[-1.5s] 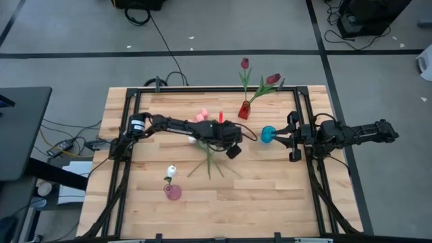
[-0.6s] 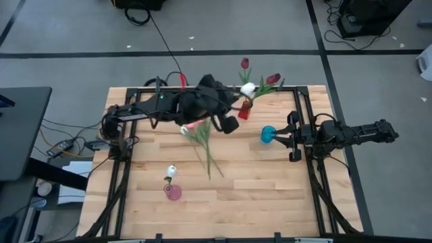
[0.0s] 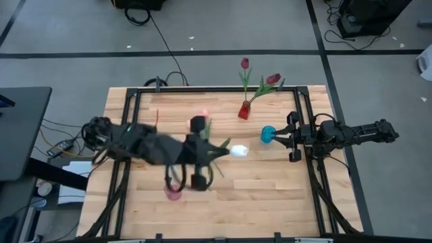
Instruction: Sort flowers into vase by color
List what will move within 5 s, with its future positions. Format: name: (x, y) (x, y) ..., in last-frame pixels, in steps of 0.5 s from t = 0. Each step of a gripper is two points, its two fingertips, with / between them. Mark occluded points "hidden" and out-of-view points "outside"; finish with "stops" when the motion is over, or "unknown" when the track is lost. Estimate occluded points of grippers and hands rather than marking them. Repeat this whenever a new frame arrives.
white tulip: (220, 151) (192, 151) (164, 151) (154, 158) (158, 167) (166, 176) (166, 179) (164, 182) (154, 178) stops
robot's left gripper: (227, 149)/(227, 150) (199, 151)/(199, 151) (166, 146)/(166, 146) (153, 155)/(153, 155) (157, 165)/(157, 165) (168, 175)/(167, 178) (167, 182)/(164, 188) (165, 180)/(162, 188) (154, 177)/(148, 187) (151, 168)/(145, 178) (147, 123)/(146, 131)

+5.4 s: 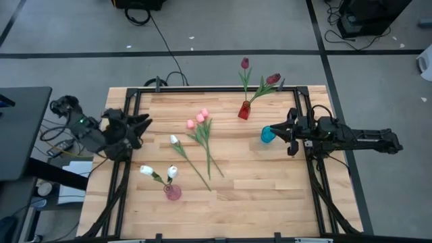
white tulip: (188, 160) (188, 160) (188, 160) (188, 160) (188, 160) (188, 161) (203, 144) (211, 135) (211, 128) (210, 122) (210, 121)
pink tulip: (205, 147) (205, 147) (205, 147) (205, 147) (205, 147) (205, 147) (207, 140) stops
robot's left gripper: (149, 114)/(152, 119) (164, 114)/(167, 116) (173, 125)/(175, 128) (184, 140)/(184, 144) (185, 149)/(183, 155) (184, 152)/(183, 156) (191, 139)/(191, 139) (198, 126)/(198, 127) (200, 121)/(200, 121) (204, 116)/(204, 116) (205, 116)/(205, 116)
robot's right gripper: (270, 130)/(270, 126) (265, 130)/(266, 126) (261, 133)/(261, 129) (257, 135)/(257, 132) (253, 137)/(253, 134) (251, 140)/(251, 137) (248, 146)/(248, 142) (248, 143)/(248, 139) (236, 144)/(237, 136) (228, 143)/(230, 136) (229, 138)/(230, 135)

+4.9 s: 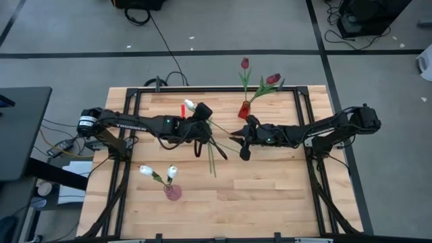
white tulip: (210, 121) (210, 122) (211, 106) (212, 110) (213, 113) (214, 117) (213, 117) (210, 119) (201, 119) (189, 118) (173, 118)
robot's left gripper: (205, 116)/(205, 116) (209, 116)/(207, 120) (218, 123)/(220, 131) (227, 116)/(229, 123) (229, 117)/(230, 124) (231, 122)/(231, 127) (230, 123)/(230, 128) (227, 119)/(227, 123) (228, 121)/(228, 121) (214, 124)/(214, 125) (189, 124)/(189, 125)
robot's right gripper: (229, 138)/(230, 134) (231, 132)/(231, 132) (234, 122)/(234, 122) (237, 125)/(237, 125) (234, 130)/(234, 129) (235, 130)/(235, 129) (235, 131)/(235, 130) (235, 131)/(235, 130) (237, 137)/(238, 131) (252, 140)/(253, 131) (259, 143)/(259, 134)

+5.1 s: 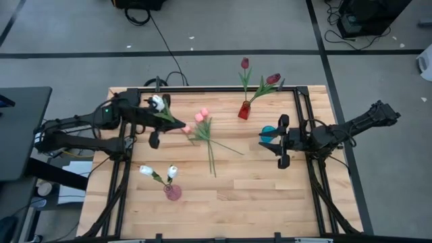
white tulip: (169, 118) (162, 133) (159, 143) (160, 151) (161, 159) (163, 167) (165, 166) (165, 171) (166, 178) stops
robot's left gripper: (186, 125)/(186, 125) (170, 148)/(170, 148) (166, 156)/(166, 156) (167, 163)/(167, 163) (170, 173)/(170, 173) (168, 177)/(168, 177) (171, 173)/(166, 178) (167, 169)/(161, 175) (162, 163)/(156, 170) (162, 141)/(159, 148) (165, 130)/(164, 136)
robot's right gripper: (259, 143)/(259, 134) (253, 141)/(254, 133) (250, 140)/(252, 132) (250, 137)/(252, 130) (250, 137)/(253, 130) (250, 137)/(253, 130) (250, 134)/(252, 127) (250, 137)/(252, 129) (250, 137)/(252, 129) (243, 141)/(245, 134) (226, 142)/(228, 136)

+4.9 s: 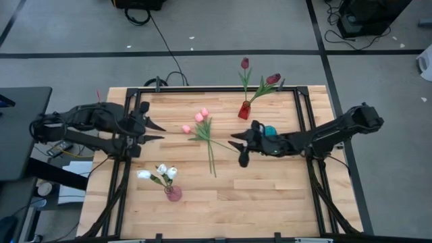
pink tulip: (211, 140) (211, 140) (211, 140) (211, 140) (211, 140) (211, 140) (211, 140) (211, 140) (209, 137) (207, 132) (204, 126)
robot's left gripper: (166, 131)/(165, 138) (171, 123)/(172, 128) (176, 120)/(177, 123) (177, 123)/(178, 125) (176, 123)/(176, 126) (174, 129)/(174, 131) (174, 129)/(174, 131) (173, 128)/(174, 130) (173, 128)/(174, 130) (173, 128)/(174, 130) (174, 123)/(174, 125)
robot's right gripper: (228, 142)/(231, 136) (222, 141)/(224, 135) (221, 142)/(224, 136) (221, 142)/(223, 136) (220, 132)/(223, 127) (213, 132)/(216, 128) (212, 136)/(215, 130) (213, 143)/(216, 137) (215, 147)/(218, 141) (219, 145)/(219, 145) (219, 131)/(219, 130)

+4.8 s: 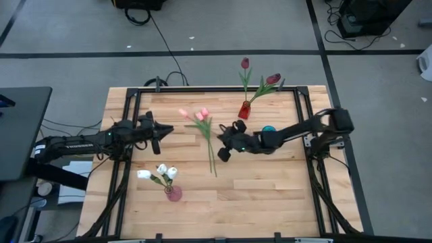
pink tulip: (206, 129) (202, 122) (198, 116) (195, 115) (195, 116) (197, 119) (199, 126) (203, 132) (209, 136) (212, 136) (226, 131)
pink tulip: (207, 144) (207, 144) (207, 144) (207, 144) (207, 144) (207, 144) (207, 144) (207, 144) (207, 144) (209, 143) (215, 140)
robot's left gripper: (173, 127)/(174, 130) (178, 118)/(179, 120) (190, 117)/(191, 120) (203, 116)/(203, 123) (206, 122)/(206, 122) (205, 127)/(205, 127) (202, 137)/(202, 137) (205, 140)/(205, 140) (210, 143)/(210, 143) (210, 139)/(209, 144) (197, 133)/(197, 139)
robot's right gripper: (217, 137)/(218, 136) (215, 124)/(216, 123) (207, 125)/(207, 124) (204, 123)/(205, 122) (204, 127)/(205, 124) (211, 129)/(213, 122) (210, 128)/(213, 121) (206, 129)/(208, 121) (203, 125)/(205, 120) (205, 125)/(205, 125) (219, 124)/(220, 123)

